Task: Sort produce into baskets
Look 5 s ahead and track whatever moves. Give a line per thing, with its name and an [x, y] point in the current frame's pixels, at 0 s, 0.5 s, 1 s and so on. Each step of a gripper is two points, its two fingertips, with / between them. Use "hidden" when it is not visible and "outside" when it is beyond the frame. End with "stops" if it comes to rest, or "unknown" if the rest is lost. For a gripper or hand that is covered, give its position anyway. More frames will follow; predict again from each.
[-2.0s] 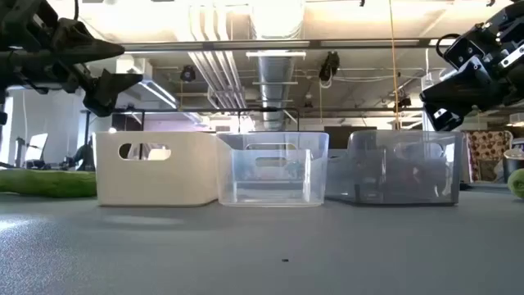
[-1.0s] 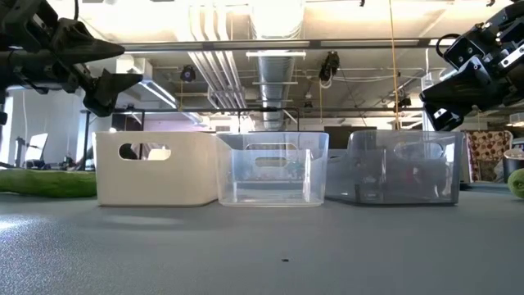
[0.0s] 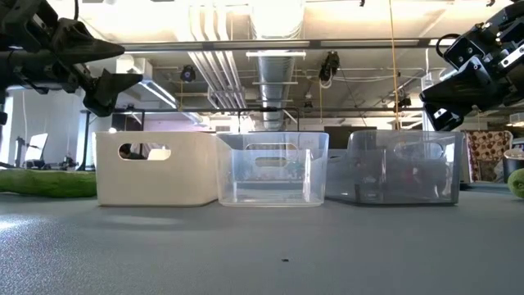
white plastic basket: [156, 168] [156, 168] [156, 168] [156, 168] [156, 168] [156, 168] [153, 168] [148, 168] [142, 168] stops
grey translucent basket: [396, 167] [396, 167] [396, 167] [396, 167] [396, 167] [396, 167] [393, 167] [386, 168] [378, 168] [380, 168] [383, 168]
green lime: [520, 183] [520, 183] [520, 183] [520, 183] [520, 183] [520, 183] [494, 170] [431, 137] [367, 105] [351, 151] [367, 177]
robot's left gripper: [140, 76]/[124, 52] [140, 76]/[124, 52] [140, 76]/[124, 52] [140, 76]/[124, 53] [141, 70]/[126, 45] [138, 41]/[121, 10] [133, 15]/outside [132, 15]/outside [140, 27]/outside [132, 38]/[122, 8] [136, 49]/[135, 29]
robot's right gripper: [423, 119]/[423, 119] [401, 43]/[401, 44] [348, 15]/[348, 15] [465, 77]/[464, 78] [516, 145]/[509, 149] outside outside outside/[521, 183] [354, 126]/[362, 129] [352, 180]/[355, 179] [368, 164]/[375, 164]

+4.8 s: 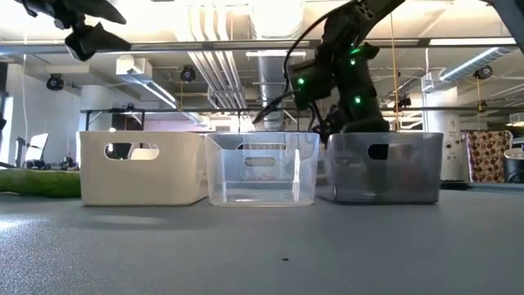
grey translucent basket: [383, 168] [383, 168] [383, 168] [383, 168] [382, 168] [380, 168] [379, 168] [376, 168] [372, 168] stops
green lime: [364, 175] [372, 179] stops
robot's left gripper: [133, 45]/[130, 24] [143, 48]/[142, 27] [150, 56]/[154, 33] [171, 60]/[177, 37] [139, 34]/[144, 11] [131, 12]/outside outside outside outside outside [165, 53]/[165, 27]
robot's right gripper: [377, 198]/[378, 192] [355, 138]/[370, 135] [377, 174]/[394, 168] [375, 191]/[398, 188] [370, 191]/[386, 189] [334, 132]/[354, 135] [323, 168]/[350, 165] [318, 180]/[355, 175] [469, 94]/[508, 89] outside outside

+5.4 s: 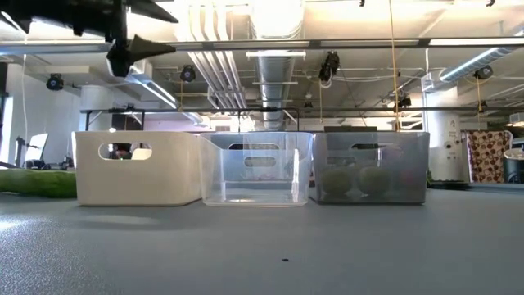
white plastic basket: [140, 168] [140, 168] [140, 168] [140, 168] [140, 168] [140, 168] [140, 168] [140, 168] [133, 167] [124, 167] [124, 167]
green lime: hidden hidden hidden [332, 125] [344, 176] [345, 184] stops
robot's left gripper: [177, 46]/[180, 21] [176, 9]/outside outside [112, 55]/[110, 39] [34, 108]/[34, 95] outside outside outside outside outside outside
robot's right gripper: outside outside [390, 92]/[387, 96] [333, 155]/[336, 157] [353, 186]/[357, 185] [341, 55]/[353, 67] [358, 45]/[369, 58] [356, 48]/[369, 61] [356, 48]/[370, 61] [366, 51]/[378, 63] [385, 51]/[393, 61]

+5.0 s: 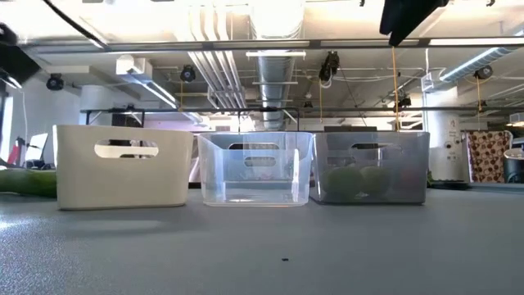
green lime: hidden hidden hidden [0, 181] [25, 184] [20, 173] [15, 162] [133, 0] [201, 63] [249, 164] [267, 204]
robot's left gripper: outside outside outside outside outside/[38, 174] [9, 200]/[57, 199] [11, 169]/[31, 171] [143, 5]/outside [231, 50]/[240, 21] [263, 212]/[289, 226] [206, 89]/[222, 92]
robot's right gripper: [385, 51]/[393, 61] [389, 55]/[392, 63] [415, 50]/[413, 65] [425, 47]/[418, 65] [416, 52]/[408, 68] [416, 52]/[408, 68] [423, 35]/[413, 54] outside outside outside/[513, 41] [503, 67]/[417, 113]

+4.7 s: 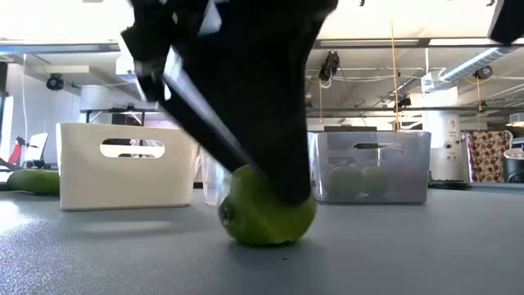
green lime: [267, 204] [267, 203] [267, 203] [275, 164] [316, 24] [358, 106] [379, 155] [391, 177] [396, 184] stops
robot's left gripper: [260, 182]/[299, 195] [167, 47]/[165, 45] [27, 40]/[2, 27] [13, 40]/outside [99, 27]/outside [158, 56]/[172, 35] [162, 82]/[180, 74] [140, 129]/[158, 131] [149, 153]/[153, 160] [145, 173]/[146, 182] [142, 175]/[145, 180]
robot's right gripper: outside/[504, 76] [377, 71]/[342, 111] [259, 215]/[257, 201] [252, 233]/[247, 218] [321, 24]/[320, 38] [371, 136]/[372, 138] [367, 162]/[366, 166] [368, 164]/[372, 170] [335, 91]/[356, 108] [349, 82]/[372, 101] [350, 81]/[371, 101]

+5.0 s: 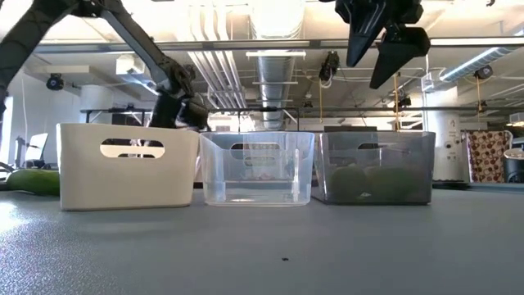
red tomato: hidden [148, 105] [92, 74] [117, 123] [133, 157] [137, 164] [140, 171] stops
robot's left gripper: [142, 175]/[145, 180] [146, 117]/[152, 116] [90, 98]/[97, 87] [122, 143]/[117, 147] [134, 165]/[117, 176] [145, 161]/[121, 175] [115, 121]/[103, 132] [112, 7]/outside outside [171, 73]/[185, 63] [190, 71]/[204, 64]
robot's right gripper: [350, 81]/[371, 101] [350, 85]/[362, 99] [355, 90]/[353, 97] [376, 83]/[377, 94] [390, 72]/[394, 90] [389, 71]/[393, 90] [361, 77]/[373, 91] [346, 110]/[366, 117] [362, 137]/[390, 138] [381, 160]/[410, 155] [394, 183]/[417, 171]

